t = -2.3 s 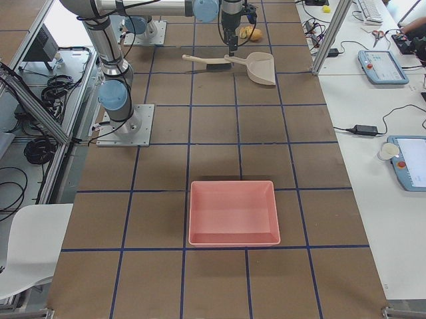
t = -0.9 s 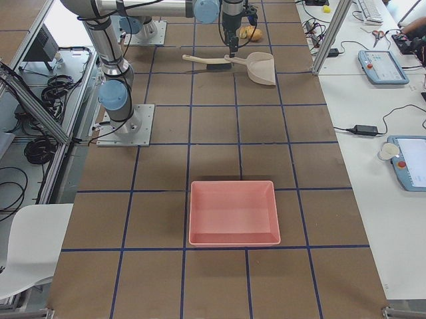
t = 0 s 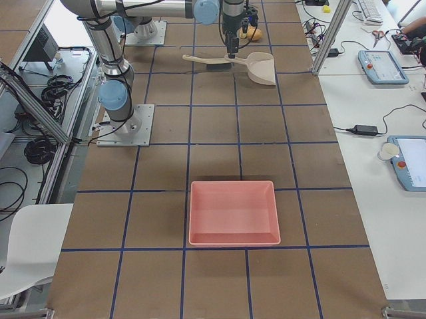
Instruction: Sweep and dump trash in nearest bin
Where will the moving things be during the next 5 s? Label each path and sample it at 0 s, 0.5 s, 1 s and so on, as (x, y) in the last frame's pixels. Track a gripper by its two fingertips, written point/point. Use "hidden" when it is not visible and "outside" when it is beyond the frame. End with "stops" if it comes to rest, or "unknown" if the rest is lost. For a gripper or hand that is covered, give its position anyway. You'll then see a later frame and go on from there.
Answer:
beige dustpan: (256, 67) (256, 67) (256, 67) (256, 67) (256, 67) (256, 67) (258, 67) (259, 66) (261, 63) (265, 45) (265, 28)
robot's left gripper: (231, 47)/(230, 56) (231, 55)/(230, 64) (233, 57)/(232, 66) (232, 59)/(231, 67) (232, 62)/(231, 67) (232, 62)/(232, 67) (233, 63)/(232, 66) (234, 62)/(233, 65) (238, 58)/(238, 61) (245, 39)/(245, 42) (241, 17)/(240, 20)

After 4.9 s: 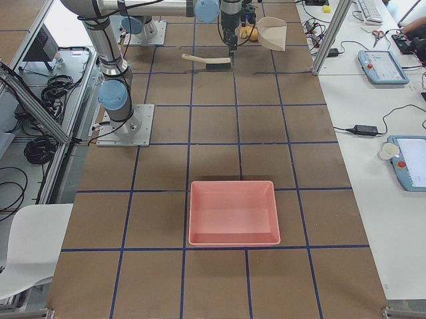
beige dustpan: (268, 31) (257, 20) (248, 9) (246, 10) (243, 11) (242, 14) (241, 16) stops
beige brush with black bristles: (210, 62) (210, 62) (210, 62) (210, 62) (210, 62) (210, 62) (213, 59) (216, 55) (219, 51) (227, 42) (236, 37)
robot's left gripper: (243, 22)/(242, 25) (236, 3)/(234, 5) outside outside outside outside outside/(232, 0) (235, 1)/(231, 1) stops
robot's right gripper: (226, 43)/(231, 55) (213, 41)/(216, 52) (197, 46)/(200, 56) (193, 51)/(196, 61) (190, 54)/(192, 63) (188, 54)/(188, 63) (187, 55)/(188, 63) (189, 58)/(189, 61) (195, 49)/(195, 52) (202, 38)/(201, 41) (214, 28)/(213, 31)

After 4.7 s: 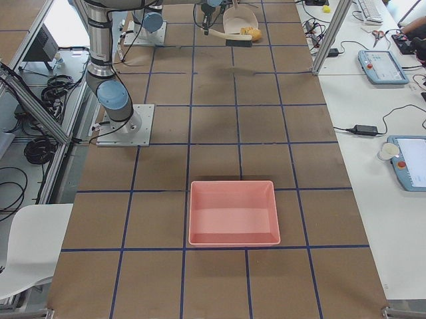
beige dustpan: (240, 18) (240, 18) (240, 18) (240, 18) (240, 18) (240, 18) (240, 18) (241, 18) (241, 17) (242, 13) (244, 3)
beige brush with black bristles: (231, 38) (240, 36) (249, 34) (245, 33) (241, 31) (237, 27) (233, 17) (230, 21) (226, 25) (221, 35) (214, 56)
orange bread roll: (255, 35) (255, 34) (255, 34) (255, 31) (255, 28) (255, 25) (253, 23) (253, 23) (254, 22) (255, 17) (256, 4)
small golden pastry: (244, 33) (245, 32) (245, 30) (243, 28) (242, 25) (241, 23) hidden hidden hidden (238, 17) (239, 7)
pale yellow food piece: (250, 30) (250, 30) (249, 29) (247, 25) (245, 22) (244, 20) hidden hidden hidden (244, 13) (245, 3)
robot's right gripper: (209, 32)/(208, 35) (217, 27)/(216, 29) (226, 28)/(225, 30) (227, 35)/(227, 37) (224, 36)/(224, 38) (217, 28)/(219, 31) (215, 23)/(217, 25) (204, 12)/(207, 14) (208, 14)/(210, 16) (196, 36)/(197, 39) (190, 54)/(190, 56)

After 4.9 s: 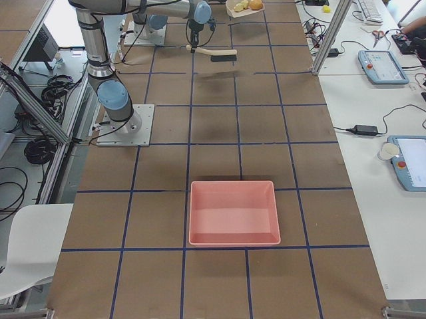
beige brush with black bristles: (216, 54) (210, 62) stops
robot's right gripper: (191, 51)/(192, 54) (187, 57)/(186, 60) (186, 61)/(185, 64) (187, 58)/(186, 66) (199, 46)/(199, 57) (217, 35)/(219, 47) (223, 35)/(226, 47) (224, 35)/(227, 46) (227, 36)/(229, 48) (228, 40)/(230, 52) (229, 39)/(230, 52)

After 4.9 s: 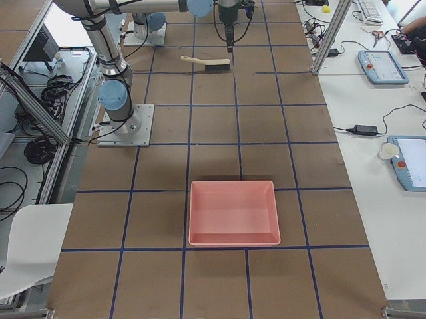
beige dustpan: hidden hidden (262, 11) (262, 24) (261, 40) (261, 56) (259, 61) (257, 64) (255, 67) stops
robot's left gripper: outside outside outside (239, 6)/(236, 9) (238, 27)/(237, 30) (237, 48)/(236, 51) (234, 56)/(233, 59) (234, 55)/(233, 59) (236, 33)/(236, 41) (226, 5)/(227, 13) outside

